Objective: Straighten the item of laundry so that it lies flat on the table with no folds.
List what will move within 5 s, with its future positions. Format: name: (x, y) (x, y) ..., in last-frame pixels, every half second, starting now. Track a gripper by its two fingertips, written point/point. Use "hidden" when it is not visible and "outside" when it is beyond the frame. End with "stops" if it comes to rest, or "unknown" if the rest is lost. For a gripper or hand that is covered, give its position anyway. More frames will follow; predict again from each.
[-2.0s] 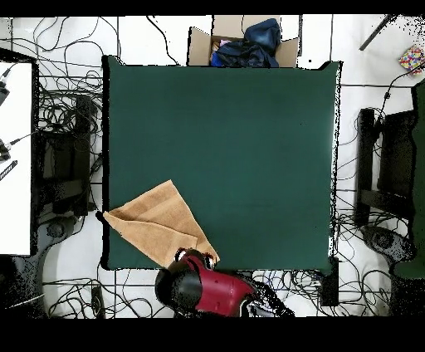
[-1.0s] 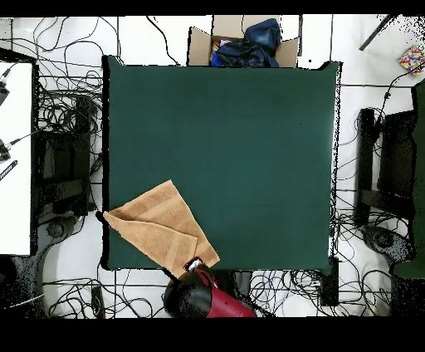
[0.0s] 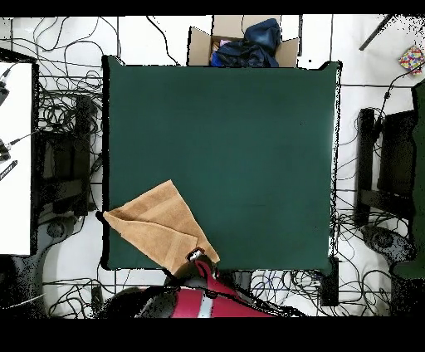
gripper: (204, 250)/(212, 259) (206, 243)/(213, 252) (208, 239)/(214, 248) (201, 234)/(207, 243) (194, 226)/(200, 235) stops

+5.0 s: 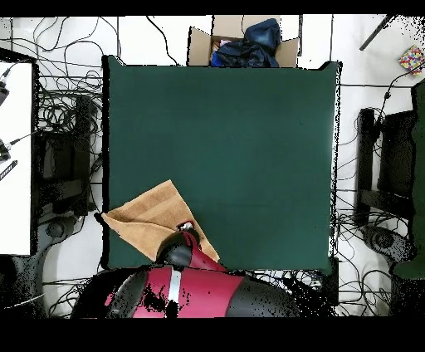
gripper: (193, 225)/(197, 235) (194, 229)/(195, 230) (194, 229)/(194, 229) (192, 227)/(194, 232) (191, 225)/(196, 235) (191, 225)/(196, 235) (191, 224)/(196, 234) (191, 223)/(195, 234) (188, 221)/(192, 231) (185, 218)/(189, 229) (184, 218)/(188, 228)

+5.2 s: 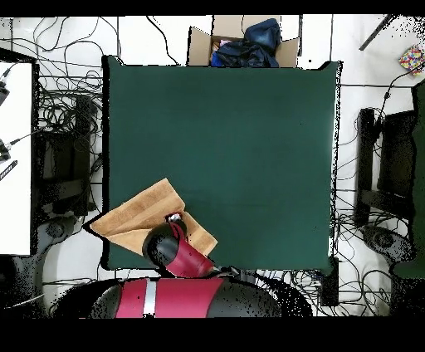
tan towel: (157, 227) (151, 225) (149, 224) (149, 224) (150, 225) (151, 225) (152, 226) (152, 226) (152, 226) (154, 226) (170, 229)
gripper: (180, 215)/(184, 225) (167, 208)/(171, 218) (147, 209)/(152, 220) (142, 207)/(147, 218) (160, 211)/(165, 221) (178, 222)/(182, 232) (179, 222)/(183, 232) (179, 222)/(184, 231) (181, 222)/(181, 222) (181, 222)/(181, 222) (205, 232)/(205, 232)

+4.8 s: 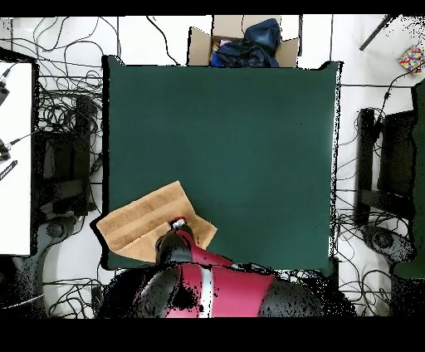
tan towel: (157, 226) (189, 232) (209, 246) (212, 252) (215, 253) (219, 256) (232, 257) (246, 253) (256, 243) (261, 236) (262, 227)
gripper: (186, 224)/(186, 224) (219, 240)/(219, 240) (234, 259)/(234, 259) (242, 262)/(242, 262) (248, 260)/(248, 260) (251, 261)/(251, 261) (262, 258)/(262, 258) (278, 250)/(278, 250) (288, 235)/(288, 235) (290, 225)/(290, 225) (286, 210)/(286, 210)

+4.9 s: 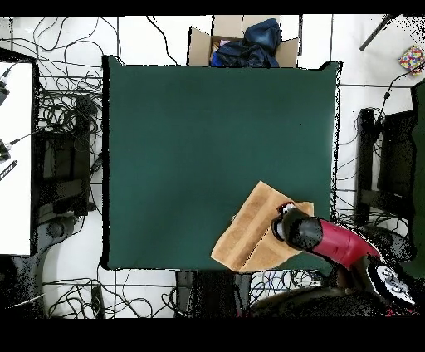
tan towel: (262, 229) (261, 220) (260, 207) (256, 195) (252, 188) (245, 184) (240, 181) stops
gripper: (287, 214)/(287, 214) (285, 201)/(285, 201) (281, 186)/(281, 186) (269, 169)/(269, 169) (257, 161)/(257, 161) (246, 157)/(246, 157) (240, 154)/(240, 155) (236, 148)/(239, 160) (245, 154)/(247, 166) (259, 172)/(259, 184) (257, 176)/(257, 188)

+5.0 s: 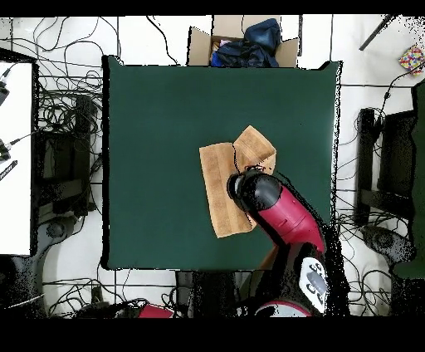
gripper: (257, 176)/(257, 188) (258, 177)/(258, 189) (253, 181)/(254, 193) (249, 185)/(251, 196) (248, 183)/(249, 194) (245, 187)/(245, 187) (247, 182)/(248, 190) (247, 179)/(249, 191) (247, 174)/(249, 186) (243, 172)/(245, 183) (236, 166)/(239, 177)

